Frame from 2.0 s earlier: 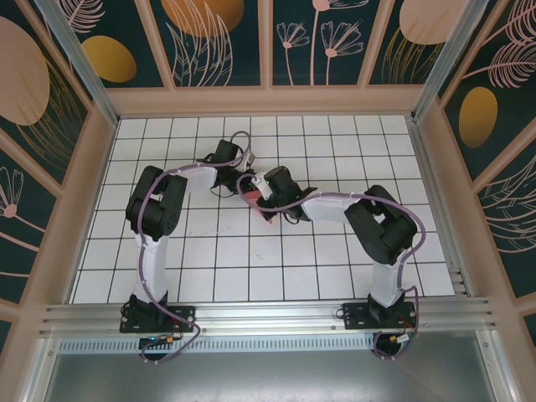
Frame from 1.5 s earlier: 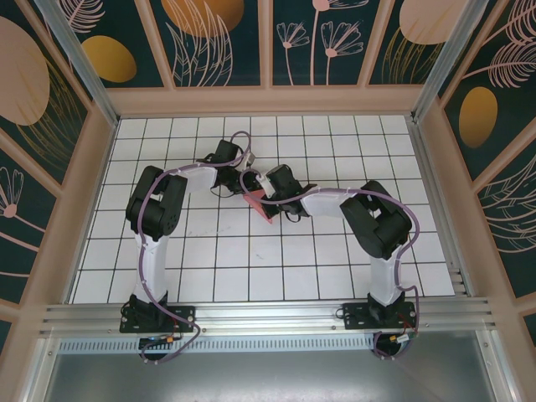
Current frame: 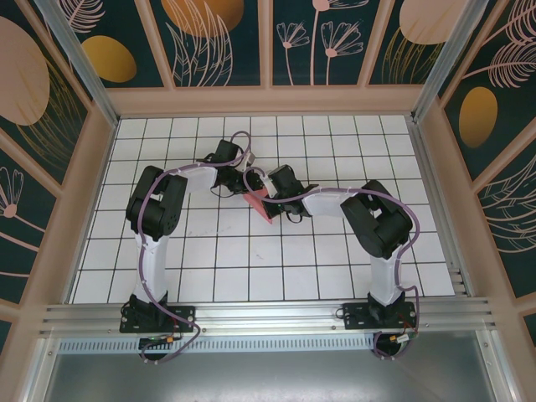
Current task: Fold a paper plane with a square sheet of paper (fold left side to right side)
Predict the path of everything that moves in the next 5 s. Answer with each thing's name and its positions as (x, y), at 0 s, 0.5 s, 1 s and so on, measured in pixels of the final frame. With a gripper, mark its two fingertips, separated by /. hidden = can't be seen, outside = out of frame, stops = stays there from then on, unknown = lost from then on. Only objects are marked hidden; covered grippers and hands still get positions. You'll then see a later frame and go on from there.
robot's left gripper: (259, 188)/(263, 187) (259, 188)/(263, 187) (258, 188)/(264, 187) (246, 176)/(252, 174) (253, 190)/(258, 188) (253, 196)/(257, 194) stops
robot's right gripper: (267, 203)/(267, 203) (267, 202)/(268, 202) (267, 203)/(268, 203) (267, 203)/(267, 203) (267, 203)/(267, 203) (267, 203)/(267, 203) (267, 203)/(268, 202) (265, 193)/(271, 191) (257, 215)/(262, 214) (259, 219)/(264, 218) (265, 223)/(267, 223)

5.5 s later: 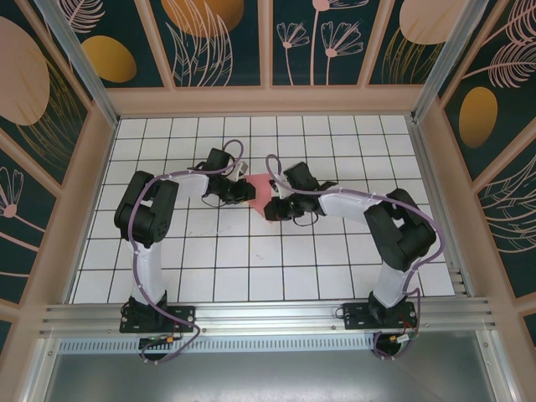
robot's left gripper: (252, 199)/(256, 198) (252, 199)/(256, 197) (252, 198)/(256, 197) (248, 199)/(254, 197) (261, 207)/(265, 205) (260, 211)/(264, 210) (252, 203)/(257, 201) (239, 193)/(247, 190) (227, 186)/(238, 182) (241, 197)/(251, 191) (252, 193)/(255, 191)
robot's right gripper: (265, 216)/(267, 216) (264, 215)/(265, 215) (269, 220)/(270, 220) (270, 221)/(270, 221) (269, 221)/(270, 221) (269, 221)/(270, 221) (270, 221)/(270, 221) (269, 221)/(270, 221) (266, 205)/(273, 204) (265, 195)/(272, 195) (269, 196)/(277, 195)

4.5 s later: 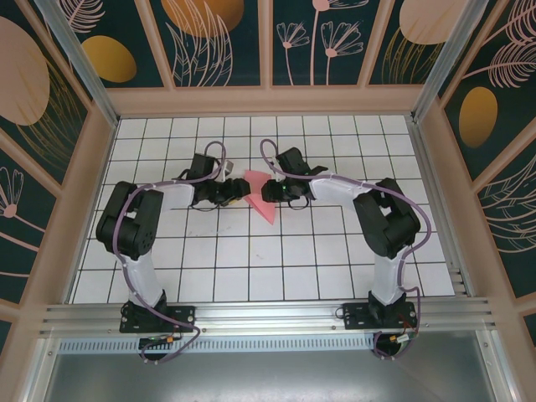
robot's left gripper: (241, 197)/(251, 191) (252, 193)/(255, 191) (254, 193)/(257, 192) (254, 194)/(256, 192) (253, 189)/(257, 187) (238, 176)/(248, 171) (246, 186)/(257, 180) (250, 188)/(259, 184) stops
robot's right gripper: (265, 195)/(272, 195) (269, 196)/(277, 195) (260, 210)/(271, 206) (262, 212)/(273, 209) (264, 213)/(271, 210) (263, 212)/(268, 210) (263, 212)/(268, 210) (263, 212)/(269, 210) (260, 210)/(269, 207) (261, 214)/(270, 211) (265, 213)/(268, 212)

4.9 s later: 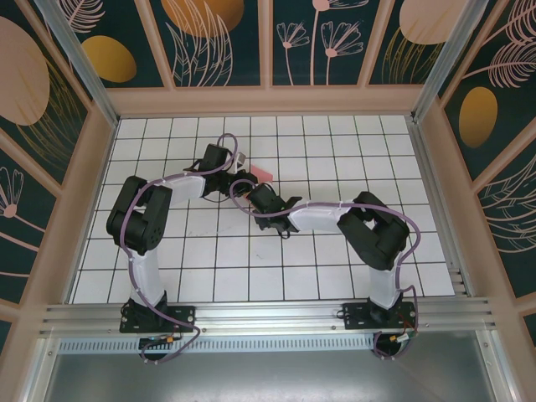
robot's left gripper: (255, 188)/(259, 186) (239, 176)/(248, 171) (233, 194)/(240, 190) (249, 200)/(256, 196) stops
robot's right gripper: (265, 214)/(269, 212) (265, 214)/(267, 213) (265, 216)/(267, 216) (265, 216)/(267, 216) (265, 216)/(267, 216) (265, 215)/(267, 215) (263, 215)/(269, 214) (268, 190)/(274, 190) (260, 189)/(266, 190) (265, 188)/(266, 188) (268, 191)/(269, 191)

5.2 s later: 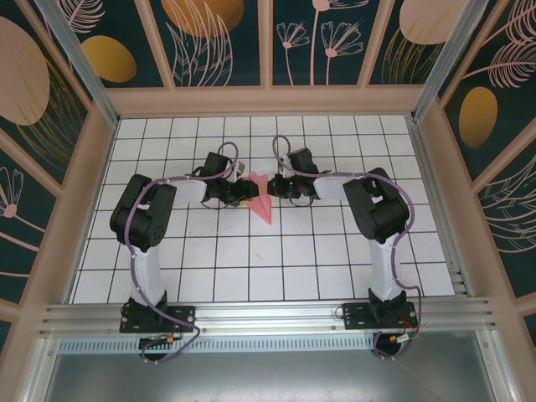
robot's left gripper: (251, 198)/(259, 194) (251, 198)/(259, 194) (248, 190)/(256, 187) (256, 185)/(262, 182) stops
robot's right gripper: (267, 190)/(268, 190) (266, 192)/(267, 192) (266, 192)/(267, 192) (266, 192)/(267, 192) (266, 192)/(267, 192) (268, 189)/(274, 190) (253, 203)/(258, 203) (256, 210)/(262, 210) (259, 212)/(264, 212) (263, 215)/(265, 214) (264, 220)/(265, 219)

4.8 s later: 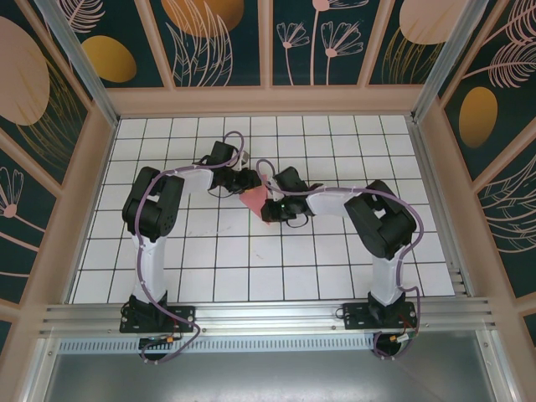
robot's left gripper: (255, 187)/(261, 184) (255, 187)/(261, 184) (255, 187)/(261, 184) (255, 187)/(261, 184) (255, 185)/(262, 182) (253, 179)/(261, 175) (237, 162)/(245, 159) (253, 194)/(259, 191) (263, 202)/(269, 199) (264, 205)/(269, 203) (267, 195)/(272, 193)

